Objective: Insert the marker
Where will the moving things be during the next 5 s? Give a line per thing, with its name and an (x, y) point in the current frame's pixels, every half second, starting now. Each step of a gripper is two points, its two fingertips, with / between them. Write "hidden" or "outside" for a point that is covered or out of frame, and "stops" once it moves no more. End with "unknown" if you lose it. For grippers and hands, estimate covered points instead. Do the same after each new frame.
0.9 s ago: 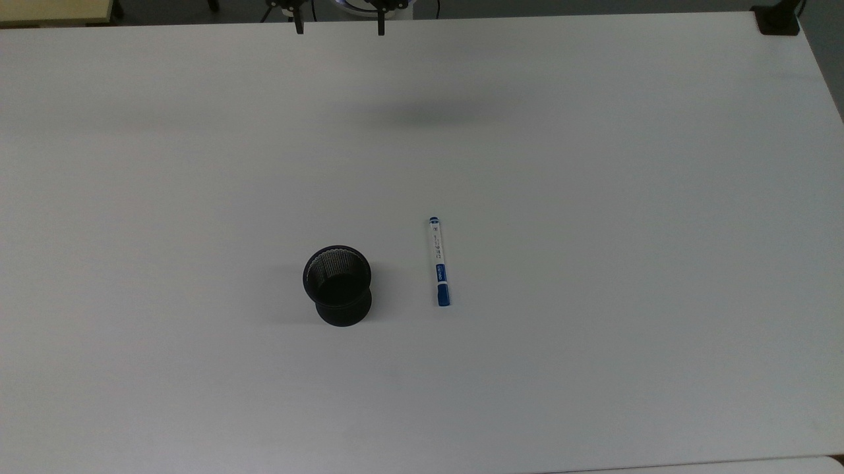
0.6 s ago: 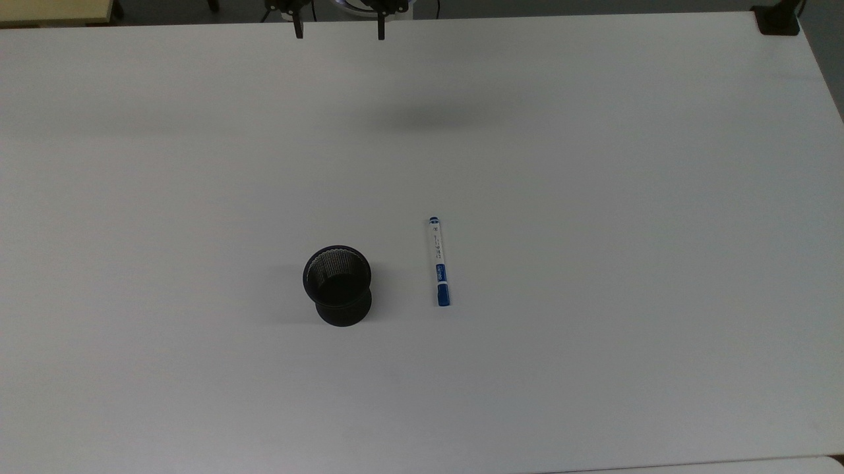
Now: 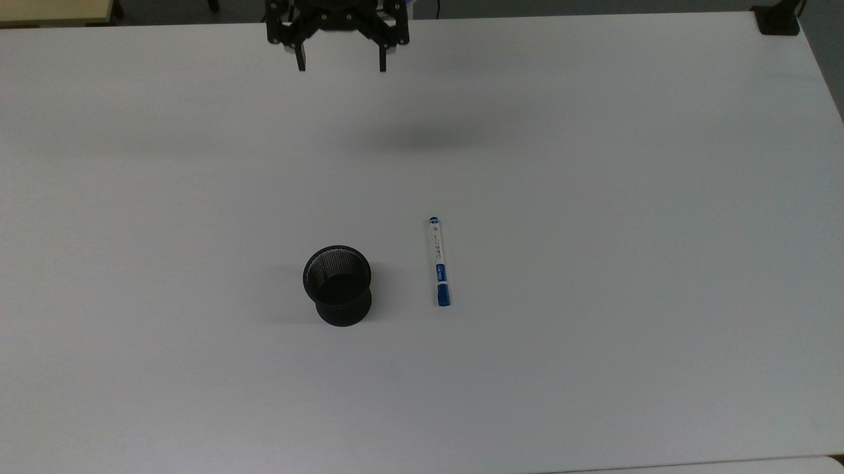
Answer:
blue and white marker: (439, 262) (439, 262) (439, 262) (439, 262) (439, 262) (442, 264) (439, 255) (377, 250) (311, 260) (319, 274) (322, 287)
gripper: (307, 65)/(379, 66) (342, 135)/(411, 132) (382, 204)/(445, 201) (406, 254)/(460, 257) (419, 283)/(467, 292) (435, 296)/(445, 297) (434, 298)/(445, 300) (355, 275)/(368, 278) (284, 288)/(297, 293) (305, 314)/(317, 318) (310, 321)/(322, 324)

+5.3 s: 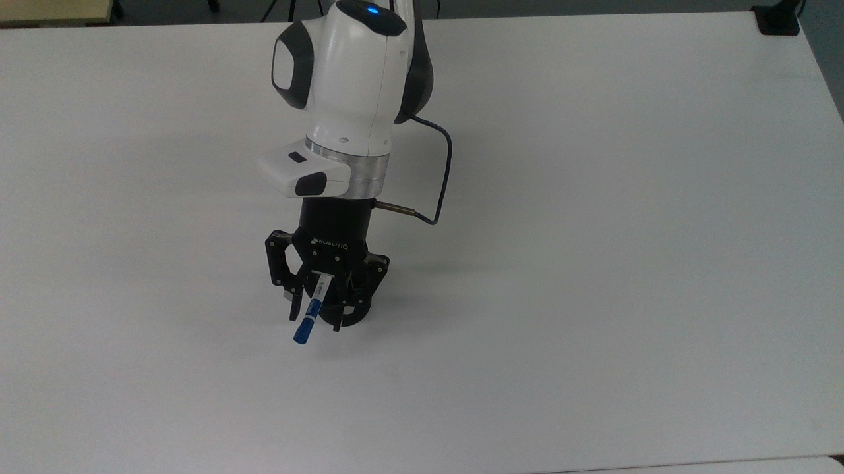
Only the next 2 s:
gripper: (298, 318)/(333, 327) (304, 306)/(375, 321) (353, 247)/(424, 265) (350, 114)/(424, 119) (296, 38)/(371, 39)

